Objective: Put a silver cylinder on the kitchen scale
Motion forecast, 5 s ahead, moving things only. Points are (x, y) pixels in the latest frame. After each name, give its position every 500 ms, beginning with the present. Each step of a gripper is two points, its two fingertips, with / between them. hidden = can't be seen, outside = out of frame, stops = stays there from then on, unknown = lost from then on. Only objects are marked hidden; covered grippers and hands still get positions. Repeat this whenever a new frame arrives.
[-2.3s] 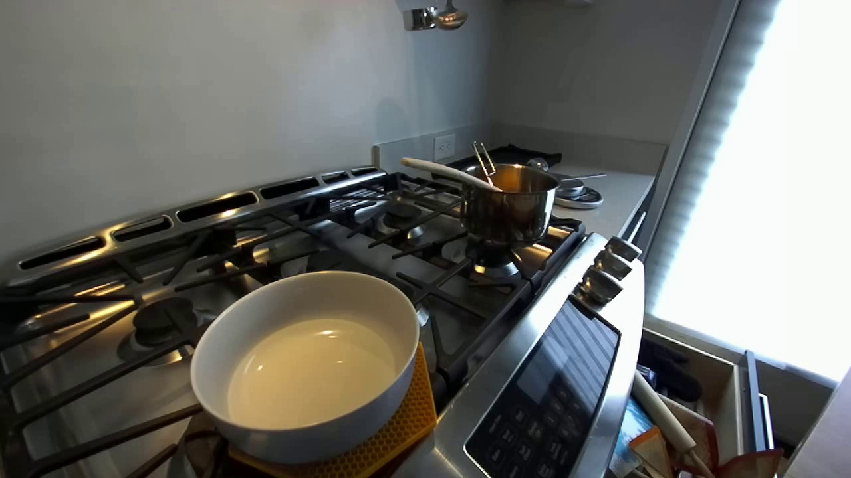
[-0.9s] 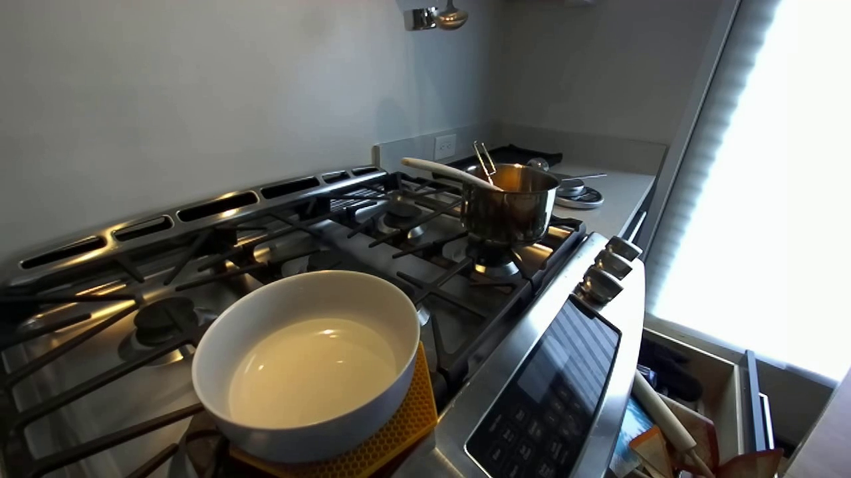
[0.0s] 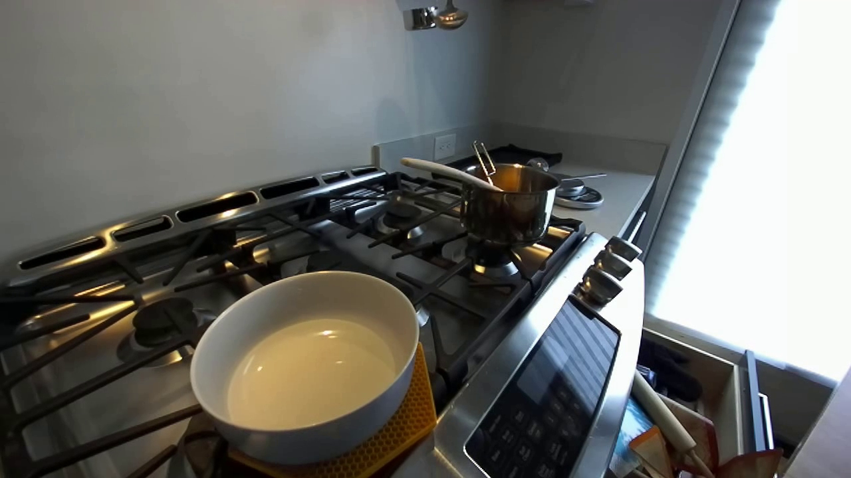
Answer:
silver cylinder: hidden hidden hidden (626, 13) (620, 23) (609, 72) (598, 128) (581, 147) (573, 164) (561, 163) (556, 163)
gripper: outside outside outside (636, 15)/(618, 13) (631, 19)/(613, 17) (613, 93)/(597, 90) (601, 147)/(587, 145) (586, 149)/(572, 145) (576, 168)/(564, 165) (564, 164)/(552, 161) (562, 164)/(550, 162)

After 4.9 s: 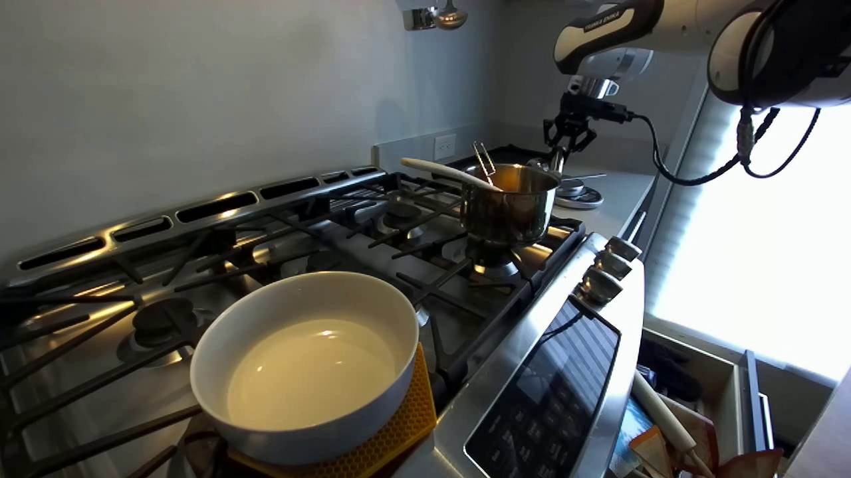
gripper: (562, 164)/(550, 161) (564, 166)/(549, 162) (577, 164)/(545, 156) (585, 158)/(551, 153) (593, 151)/(561, 149) (586, 152)/(555, 151) (577, 154)/(547, 155) (583, 159)/(549, 159) (592, 160)/(555, 158) (614, 156)/(576, 155) (687, 161)/(644, 158)

